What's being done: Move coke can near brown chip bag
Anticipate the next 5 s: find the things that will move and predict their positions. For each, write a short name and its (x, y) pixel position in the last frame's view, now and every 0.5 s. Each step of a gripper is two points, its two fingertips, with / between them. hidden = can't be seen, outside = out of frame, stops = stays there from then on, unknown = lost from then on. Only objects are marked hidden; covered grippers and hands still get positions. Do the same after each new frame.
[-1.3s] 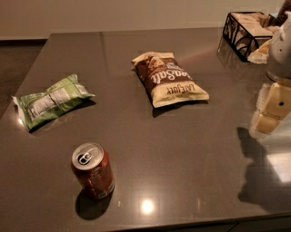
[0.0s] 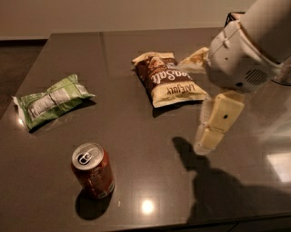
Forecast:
red coke can: (93, 171) (93, 171) (93, 171) (93, 171) (93, 171) (96, 167) (105, 157) (138, 128) (159, 111) (172, 103) (175, 101)
robot gripper with yellow fingers: (200, 151)/(176, 68) (163, 186)/(131, 87) (130, 213)/(97, 107) (109, 219)/(83, 121) (96, 213)/(79, 130) (89, 189)/(81, 142) (95, 171)/(91, 132) (128, 136)/(129, 102) (151, 115)/(155, 85) (165, 106)/(170, 78) (168, 103)/(174, 76)

